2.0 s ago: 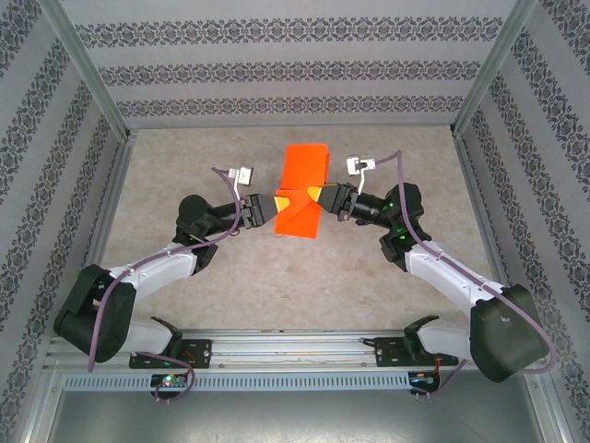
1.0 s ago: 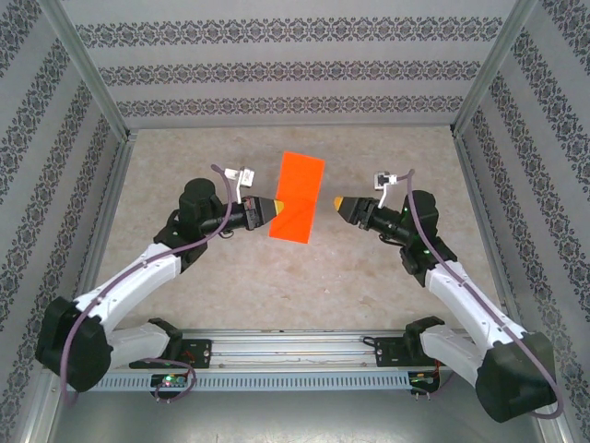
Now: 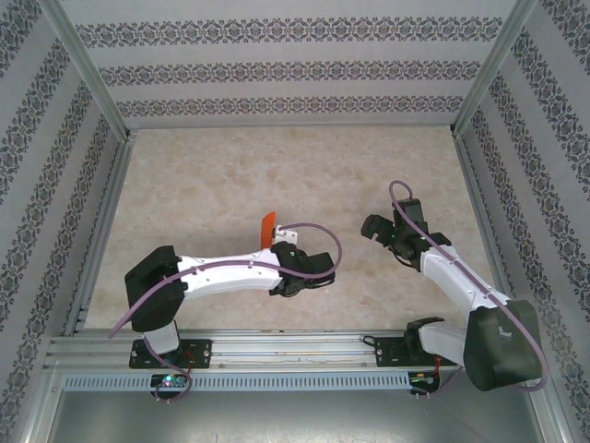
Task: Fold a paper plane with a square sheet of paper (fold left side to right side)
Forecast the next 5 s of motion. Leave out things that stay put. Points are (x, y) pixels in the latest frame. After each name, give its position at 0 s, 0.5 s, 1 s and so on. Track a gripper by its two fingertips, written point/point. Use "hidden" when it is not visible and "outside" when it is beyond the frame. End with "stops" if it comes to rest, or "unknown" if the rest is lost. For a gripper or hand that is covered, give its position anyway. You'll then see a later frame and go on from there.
orange paper sheet: (268, 246) (275, 255) (277, 258) stops
robot's left gripper: (268, 259)/(268, 259) (283, 262)/(288, 262) (287, 256)/(306, 255) (257, 236)/(273, 231) (250, 241)/(263, 236) (250, 246)/(263, 242) (254, 255)/(266, 252) (259, 264)/(268, 260) (260, 266)/(269, 263) (266, 264)/(274, 260) (260, 268)/(269, 264)
robot's right gripper: (370, 227)/(398, 242) (373, 226)/(401, 241) (367, 223)/(394, 236) (333, 242)/(344, 247) (297, 263)/(298, 263) stops

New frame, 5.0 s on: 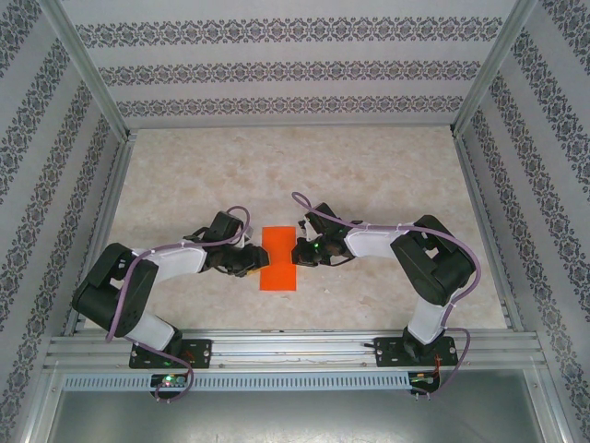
orange paper sheet: (278, 258) (278, 258) (280, 257) (281, 257) (283, 256) (284, 255) (283, 255) (286, 256) (288, 257) stops
robot's left gripper: (260, 268)/(269, 264) (263, 270)/(265, 268) (263, 266)/(263, 266) (267, 267)/(267, 267) (269, 267)/(270, 267) (270, 266)/(270, 265) (263, 266)/(270, 260) (271, 247)/(275, 245) (283, 248)/(283, 248) (289, 247)/(290, 247) (291, 247)/(291, 247)
robot's right gripper: (294, 261)/(294, 262) (294, 261)/(294, 261) (298, 252)/(304, 252) (296, 275)/(311, 263) (282, 297)/(292, 275) (274, 284)/(279, 275) (279, 280)/(279, 280) (284, 283)/(284, 282) (283, 285)/(284, 285) (290, 279)/(290, 279) (299, 268)/(299, 268)

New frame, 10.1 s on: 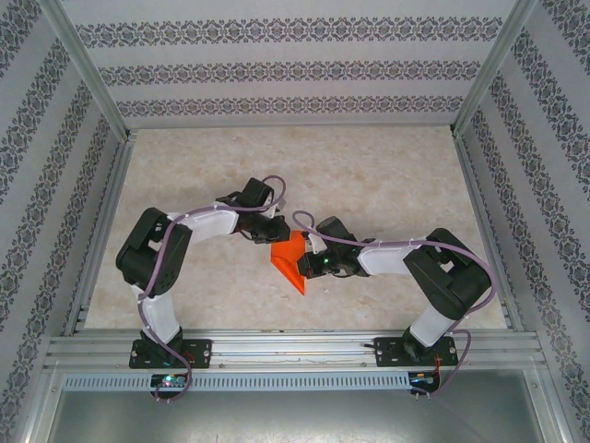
robot's left gripper: (286, 239)/(289, 239) (276, 250)/(276, 250) (288, 262)/(289, 262) stops
robot's right gripper: (299, 269)/(299, 269) (298, 269)/(298, 269) (298, 269)/(298, 269) (298, 269)/(298, 269) (298, 269)/(298, 269) (297, 269)/(299, 269) (296, 269)/(299, 269) (295, 269)/(300, 268) (301, 263)/(310, 263) (297, 275)/(298, 275) (294, 287)/(295, 287)

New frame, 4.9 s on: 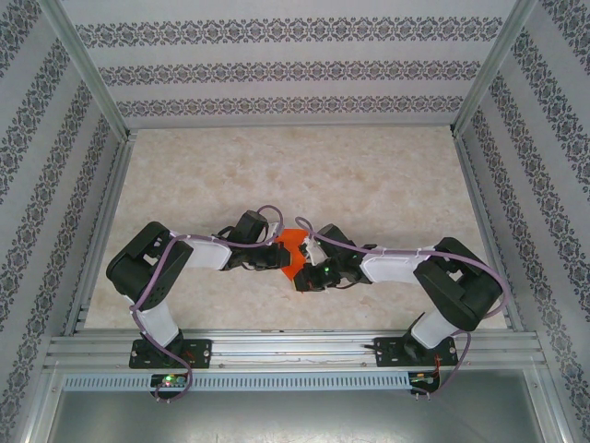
robot's left gripper: (291, 263)/(291, 262) (291, 263)/(291, 263) (291, 263)/(291, 262) (291, 263)/(291, 263) (290, 262)/(291, 262) (282, 242)/(288, 241) (279, 256)/(281, 256) (292, 266)/(293, 265) (295, 265)/(295, 264) (296, 262)/(296, 262) (285, 257)/(286, 257)

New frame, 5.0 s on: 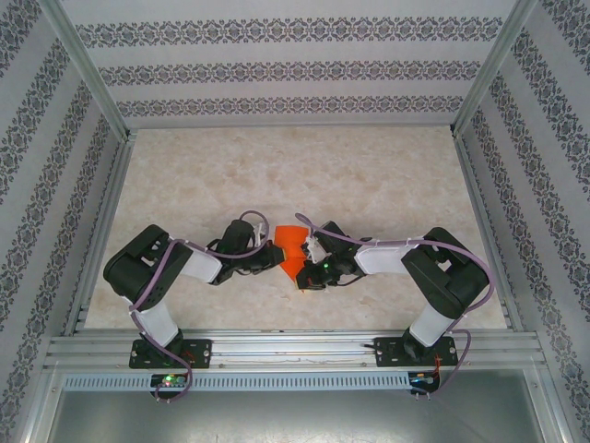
robot's left gripper: (285, 257)/(285, 257) (272, 246)/(272, 246) (289, 263)/(289, 263) (289, 262)/(289, 262) (289, 263)/(290, 262) (289, 262)/(290, 262) (289, 262)/(290, 262) (289, 262)/(289, 262) (289, 262)/(290, 262) (286, 266)/(287, 266) (291, 270)/(291, 270)
robot's right gripper: (298, 287)/(298, 287) (299, 287)/(299, 287) (299, 287)/(299, 287) (299, 287)/(299, 287) (298, 287)/(299, 287) (299, 275)/(299, 275) (293, 278)/(293, 278) (295, 275)/(295, 275) (299, 276)/(299, 276) stops

